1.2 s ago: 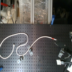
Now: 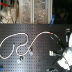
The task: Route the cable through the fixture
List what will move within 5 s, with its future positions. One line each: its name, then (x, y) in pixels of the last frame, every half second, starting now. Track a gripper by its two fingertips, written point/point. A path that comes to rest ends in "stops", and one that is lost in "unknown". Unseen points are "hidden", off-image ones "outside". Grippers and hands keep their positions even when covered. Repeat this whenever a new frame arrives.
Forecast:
robot's right gripper: (60, 49)/(61, 48) (59, 49)/(60, 48) (61, 48)/(61, 47) (61, 51)/(62, 50) (61, 49)/(61, 49) (58, 50)/(58, 49) (57, 52)/(57, 51) (59, 54)/(59, 53) (60, 52)/(60, 51) (60, 51)/(60, 51) (59, 50)/(59, 50)

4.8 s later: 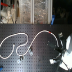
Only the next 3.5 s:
robot's right gripper: (59, 50)/(60, 50) (58, 52)/(58, 51) (59, 54)/(59, 53) (59, 52)/(59, 51) (58, 52)/(58, 52) (58, 51)/(59, 50) (59, 50)/(59, 50) (57, 50)/(57, 49)

